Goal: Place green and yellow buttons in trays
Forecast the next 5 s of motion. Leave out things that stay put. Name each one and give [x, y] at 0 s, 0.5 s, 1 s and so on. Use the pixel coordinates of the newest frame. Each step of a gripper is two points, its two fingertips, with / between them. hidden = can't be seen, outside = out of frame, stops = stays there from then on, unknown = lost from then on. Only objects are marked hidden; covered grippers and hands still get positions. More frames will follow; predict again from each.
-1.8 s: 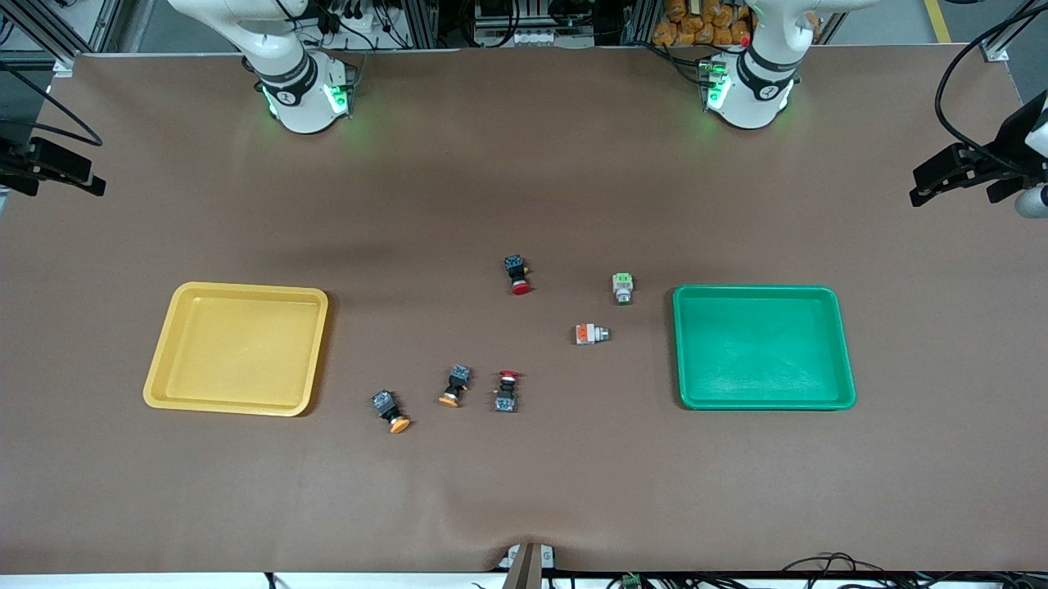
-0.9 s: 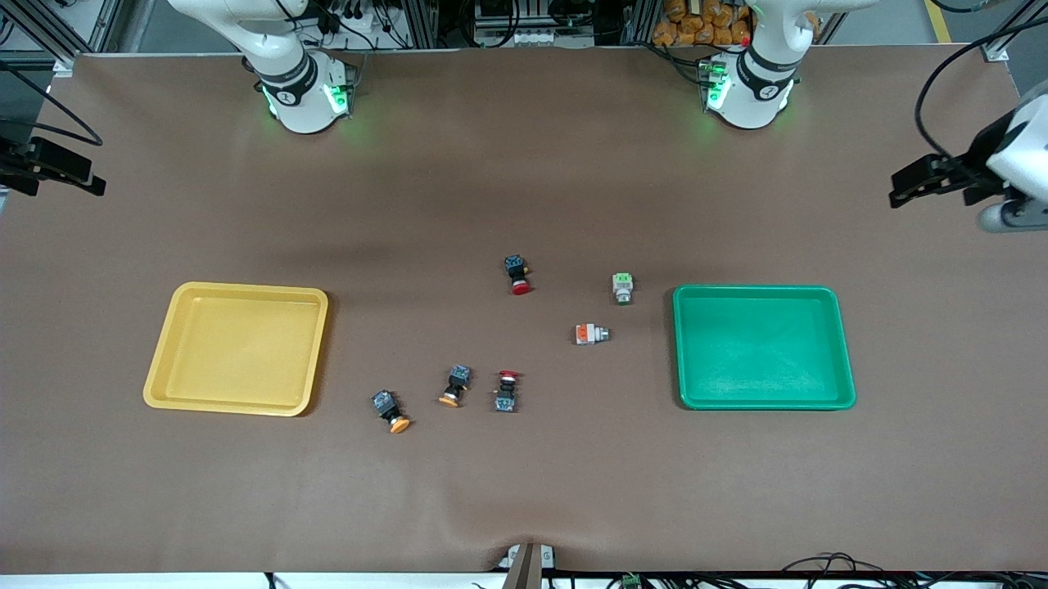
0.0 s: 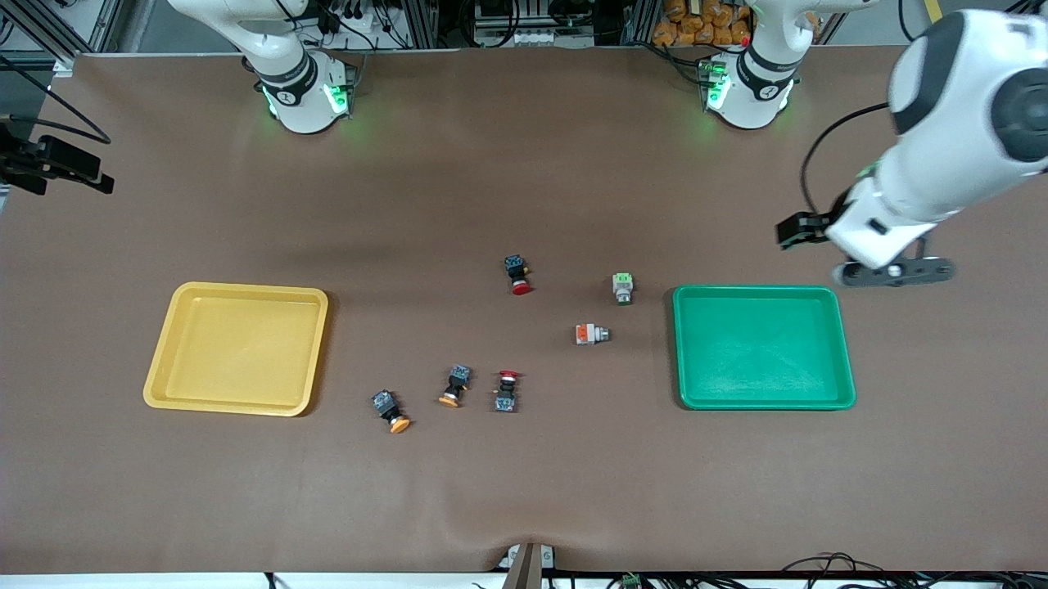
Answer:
robot's left gripper: [784, 247]/[843, 243] [721, 259]/[775, 256] [660, 269]/[708, 266] [617, 269]/[660, 265] [605, 281]/[645, 280] [614, 286]/[632, 286] [642, 287]/[661, 287] [726, 315]/[747, 316] [726, 333]/[747, 335] [737, 345]/[756, 347] [727, 346]/[763, 350]
robot's right gripper: [49, 189]/[111, 187] [60, 184]/[122, 181] [46, 179]/[105, 180] [43, 187]/[102, 189] [67, 195]/[126, 194] [76, 211]/[136, 210] [114, 275]/[165, 290] [203, 335]/[239, 367] [322, 397]/[351, 432] [393, 393]/[425, 422] [398, 388]/[425, 421]

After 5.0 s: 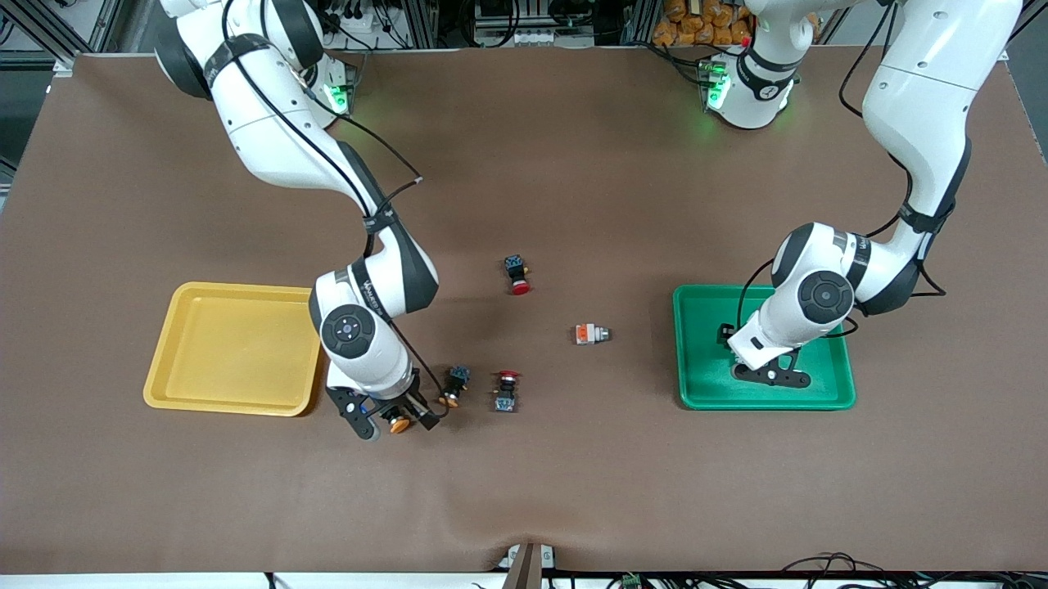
black button with yellow cap: [390, 411] [390, 411] [390, 411] [390, 411] [370, 418] hidden hidden hidden hidden [287, 342] [287, 342]
robot's left gripper: [728, 346]/[761, 350] [721, 353]/[767, 358] [700, 353]/[747, 357] [671, 348]/[720, 351] [609, 327]/[655, 328] [581, 333]/[625, 333] [574, 336]/[617, 336] [572, 337]/[612, 337] [578, 342]/[607, 342] [591, 353]/[621, 353] [673, 374]/[707, 378]
robot's right gripper: [400, 387]/[427, 420] [371, 400]/[399, 433] [372, 397]/[401, 427] [374, 394]/[403, 424] [370, 402]/[395, 428] [282, 394]/[311, 421] [200, 354]/[242, 382] [250, 363]/[291, 392] [333, 375]/[364, 410] [400, 380]/[431, 410] [444, 367]/[481, 387]

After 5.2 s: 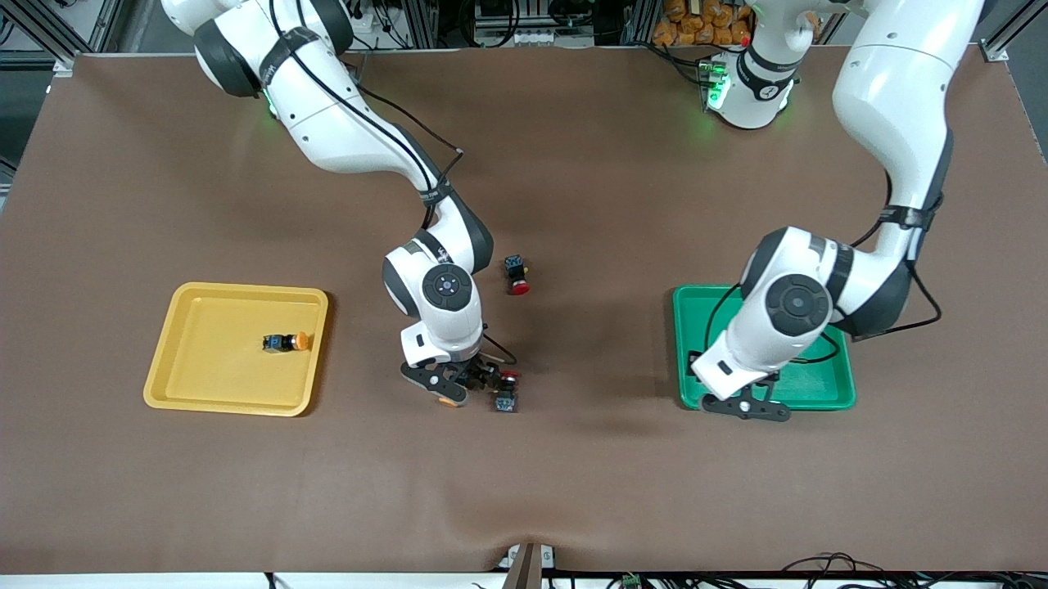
black button with yellow cap: [455, 386] [447, 387] [337, 393] [222, 392] [199, 359] [218, 354] [236, 349] stops
robot's left gripper: [699, 379]/[734, 383] [747, 379]/[781, 385] [776, 374]/[808, 382] [775, 364]/[807, 372] [771, 367]/[817, 378] [786, 359]/[838, 373] [790, 352]/[847, 368] [796, 342]/[855, 358] [808, 320]/[871, 335] [831, 284]/[899, 296] [842, 242]/[914, 242]
robot's right gripper: [445, 366]/[482, 384] [442, 382]/[459, 390] [338, 392]/[355, 405] [214, 376]/[235, 387] [197, 342]/[218, 349] [173, 329]/[215, 341] [183, 324]/[230, 333] [191, 294]/[238, 298] [164, 258]/[215, 258] [97, 210]/[157, 209] [60, 194]/[125, 194]

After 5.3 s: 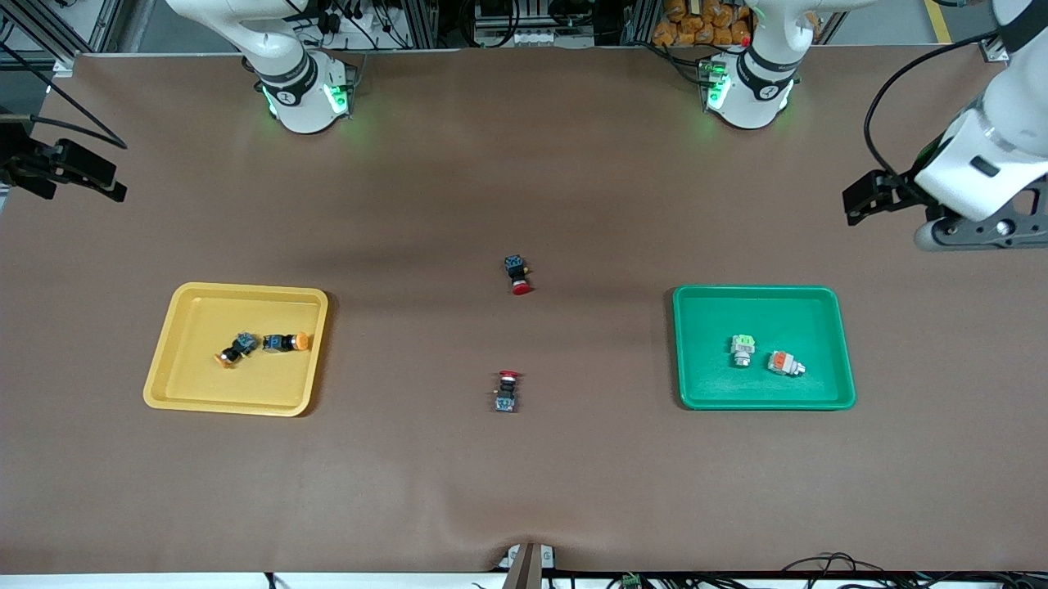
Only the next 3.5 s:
robot's left gripper: [853, 222]/[925, 220] [863, 208]/[933, 205] [890, 202]/[961, 199] [910, 199]/[982, 200] [909, 198]/[981, 198] [904, 197]/[976, 199] [897, 200]/[968, 196] [888, 198]/[957, 197]
robot's right gripper: [57, 193]/[122, 195] [64, 202]/[127, 207] [64, 202]/[128, 207] [70, 201]/[134, 203] [79, 202]/[142, 204] stops

